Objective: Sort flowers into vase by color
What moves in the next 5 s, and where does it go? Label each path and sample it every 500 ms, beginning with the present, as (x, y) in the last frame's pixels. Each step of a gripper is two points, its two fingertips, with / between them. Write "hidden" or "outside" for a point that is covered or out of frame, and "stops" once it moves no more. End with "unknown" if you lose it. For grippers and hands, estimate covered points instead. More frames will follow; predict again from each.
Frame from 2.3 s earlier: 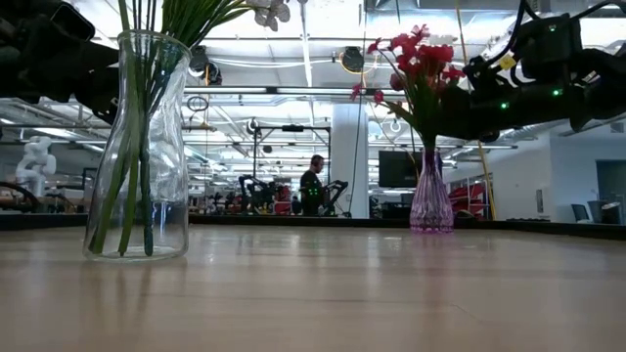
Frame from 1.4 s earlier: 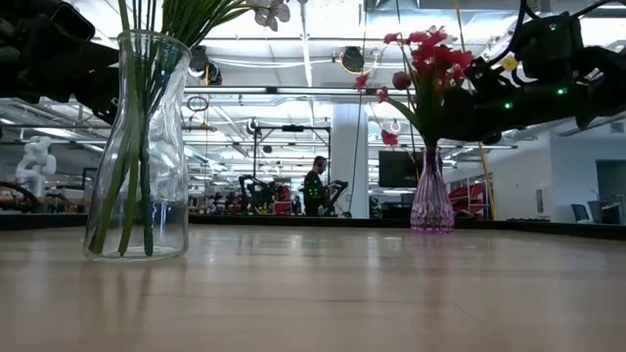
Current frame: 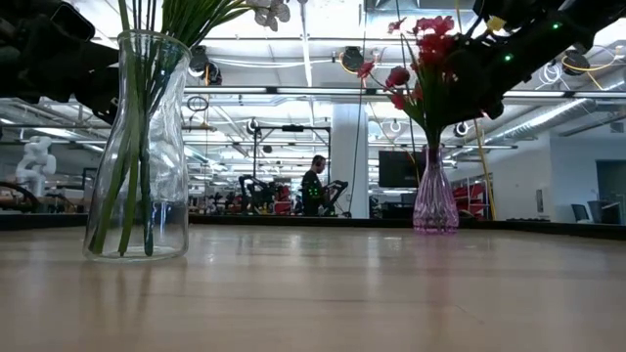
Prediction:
red flower bunch: (427, 91) (435, 87) (442, 83) (446, 85) (449, 85) stops
purple glass vase: (435, 196) (443, 195) (449, 195) (453, 195) stops
robot's right gripper: (426, 125)/(429, 127) (437, 122)/(440, 125) (443, 119)/(445, 121) (454, 127)/(456, 128) (462, 130)/(466, 135) (496, 127)/(497, 135) (502, 68)/(498, 77) (481, 101)/(480, 101) (483, 91)/(483, 91) (486, 93)/(486, 93) (487, 105)/(487, 105)

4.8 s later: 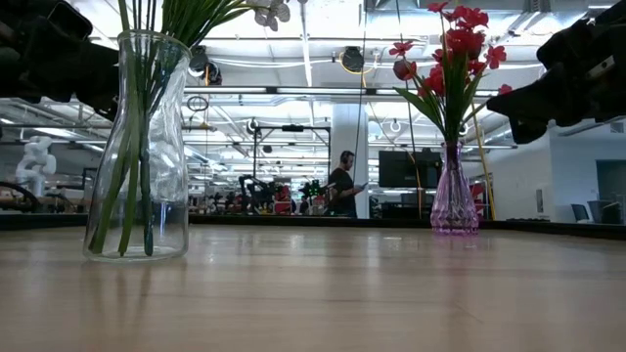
robot's left gripper: (137, 74)/(115, 59) (153, 81)/(139, 70) (166, 93)/(158, 84) stops

